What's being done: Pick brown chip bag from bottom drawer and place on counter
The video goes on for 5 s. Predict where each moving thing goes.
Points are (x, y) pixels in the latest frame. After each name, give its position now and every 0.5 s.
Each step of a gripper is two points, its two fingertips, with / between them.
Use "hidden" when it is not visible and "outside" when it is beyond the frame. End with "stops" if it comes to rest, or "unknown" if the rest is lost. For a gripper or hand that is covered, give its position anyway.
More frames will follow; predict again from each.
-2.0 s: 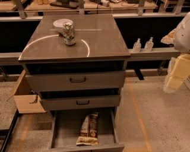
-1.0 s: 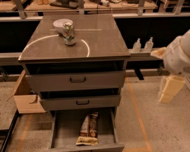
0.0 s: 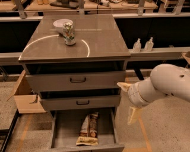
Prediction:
robot gripper with yellow fingers: (117, 84)/(129, 124) (114, 88)/(127, 126) (108, 92)/(124, 125) (101, 97)/(120, 124) (99, 102)/(121, 125) (96, 107)/(119, 126) (85, 111)/(107, 126) (79, 116)/(102, 126) (76, 119)/(98, 126) (75, 121)/(97, 128) (76, 124)/(98, 130)

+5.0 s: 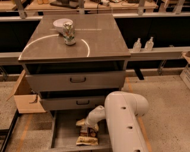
brown chip bag: (88, 130) (87, 130) (85, 130) stops
robot gripper with yellow fingers: (76, 124)/(98, 130) (81, 127)/(95, 132) (83, 132)/(91, 134) (84, 132)/(90, 135) (85, 132)/(89, 134) (83, 130)/(92, 133) (77, 125)/(96, 132) (75, 125)/(96, 132) (76, 125)/(95, 132) (81, 127)/(91, 131) (83, 127)/(90, 130)

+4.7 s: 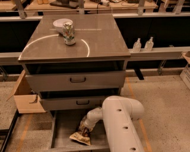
brown chip bag: (84, 130) (85, 129) (88, 128) (93, 126) (99, 121) (104, 119) (107, 115) (110, 110) (116, 103) (121, 88) (125, 72)
robot gripper with yellow fingers: (83, 127)/(90, 131) (83, 127)/(90, 130) (87, 125)/(92, 129) (91, 123)/(97, 127) (97, 117)/(103, 122) (103, 115)/(108, 120) (107, 111)/(112, 117) (111, 105)/(116, 112) (117, 98)/(122, 104) (123, 83)/(128, 91) (128, 65)/(134, 74)

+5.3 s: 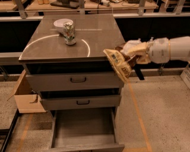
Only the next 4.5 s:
brown chip bag: (123, 59) (119, 44) (115, 34) (110, 33) (106, 32) (102, 31) (100, 31) stops
robot gripper with yellow fingers: (127, 52)/(133, 61) (123, 36)/(130, 46) (118, 26)/(124, 36) (112, 26)/(118, 35) (106, 26)/(112, 35) (101, 26)/(107, 34) (98, 25)/(105, 34) (100, 14)/(111, 37) (105, 9)/(117, 33) (118, 5)/(130, 30)

